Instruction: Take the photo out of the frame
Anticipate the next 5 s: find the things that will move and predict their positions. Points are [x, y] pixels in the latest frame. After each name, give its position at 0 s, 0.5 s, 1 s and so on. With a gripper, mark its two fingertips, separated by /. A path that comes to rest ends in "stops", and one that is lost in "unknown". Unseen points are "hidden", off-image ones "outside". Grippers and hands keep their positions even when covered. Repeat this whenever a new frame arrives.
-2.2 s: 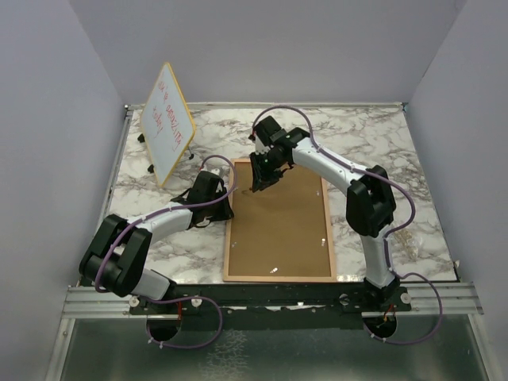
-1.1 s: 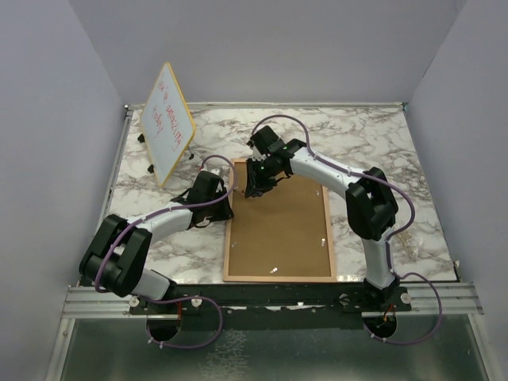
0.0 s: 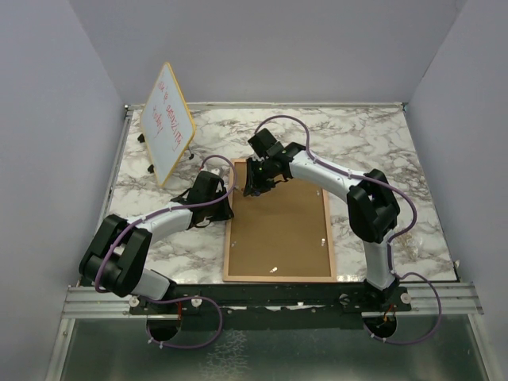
blue and red screwdriver: [251, 191] [252, 188] [253, 185] [257, 182] [276, 178] [295, 174] [298, 173] [298, 172] [298, 172] [300, 174] [302, 176]
robot's right gripper: [248, 194]/[252, 194] [246, 190]/[250, 190] [246, 189]/[250, 190] [250, 185]/[254, 185] [266, 182]/[270, 182] [295, 179]/[299, 180] [293, 175]/[297, 176] [295, 175]/[299, 176] stops

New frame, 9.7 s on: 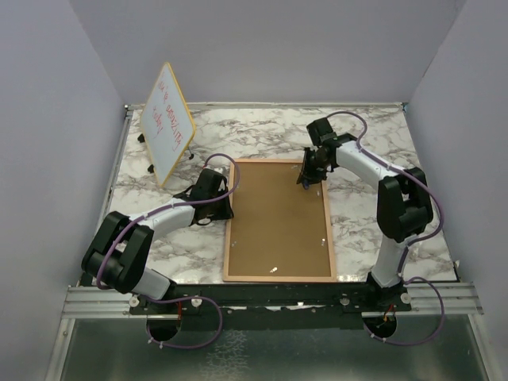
blue and red screwdriver: [304, 180] [310, 177] [319, 189] [330, 199] [340, 201] [347, 201] [349, 204] [347, 203] [351, 199] stops
robot's left gripper: [228, 215]/[232, 214] [220, 216]/[232, 215] [211, 211]/[230, 211] [207, 207]/[230, 208] [202, 207]/[228, 208] [198, 209]/[225, 209] stops
robot's right gripper: [300, 183]/[304, 184] [306, 179]/[310, 181] [313, 192]/[317, 193] [329, 204]/[333, 205] [336, 204]/[340, 206] [344, 205]/[348, 206] [351, 205]/[356, 207] [346, 208]/[350, 209] [351, 204]/[356, 205] [353, 203]/[357, 205] [348, 205]/[352, 207]

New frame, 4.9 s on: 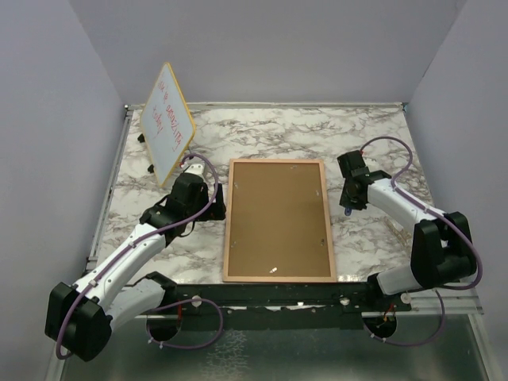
blue and red screwdriver: [351, 198] [350, 197] [349, 196] [349, 197] [349, 197] [351, 194] [349, 194] [348, 205] [347, 206] stops

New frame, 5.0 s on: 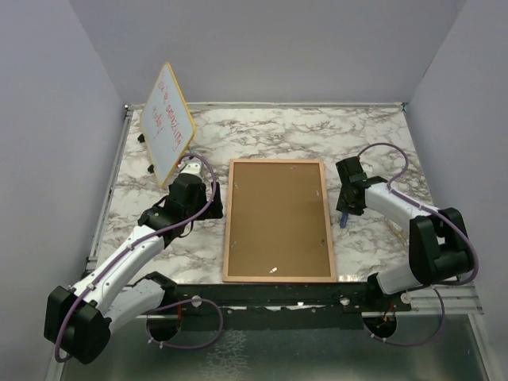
robot's left gripper: [194, 206]/[221, 206] [194, 206]/[221, 206] [194, 206]/[221, 206] [194, 206]/[221, 206] [194, 206]/[222, 206] [194, 206]/[222, 206] [196, 207]/[223, 206] [198, 209]/[225, 208] [200, 210]/[227, 210] [206, 216]/[231, 212] [207, 222]/[232, 217]
robot's right gripper: [343, 210]/[351, 212] [342, 209]/[351, 211] [341, 211]/[351, 215] [339, 214]/[349, 218] [341, 216]/[345, 218] [332, 213]/[346, 218] [337, 202]/[356, 212] [323, 235]/[340, 245] [322, 241]/[335, 248] [321, 249]/[331, 252] [321, 251]/[328, 253]

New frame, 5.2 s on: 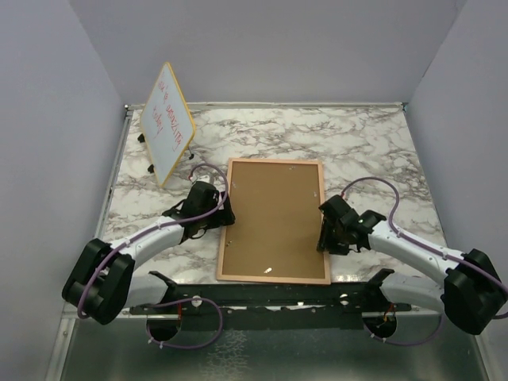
wooden picture frame: [275, 221] [275, 221] [274, 222] [274, 217] [274, 214] [275, 214] [276, 213] [276, 213] [276, 212] [281, 210] [281, 210]
robot's left gripper: [211, 221]/[234, 217] [218, 217]/[233, 215] [225, 215]/[228, 215] [223, 209]/[226, 209] [224, 202]/[227, 202] [225, 203]/[228, 203] [226, 203]/[229, 203] [227, 202]/[230, 201] [226, 199]/[232, 198] [224, 200]/[245, 198] [238, 195]/[253, 191]
robot's right gripper: [318, 248]/[329, 251] [313, 238]/[328, 242] [303, 231]/[318, 234] [273, 239]/[286, 228] [247, 275]/[260, 248] [231, 287]/[241, 262] [236, 275]/[243, 261] [237, 265]/[239, 261] [233, 262]/[235, 258] [236, 259]/[238, 255] [236, 258]/[239, 254]

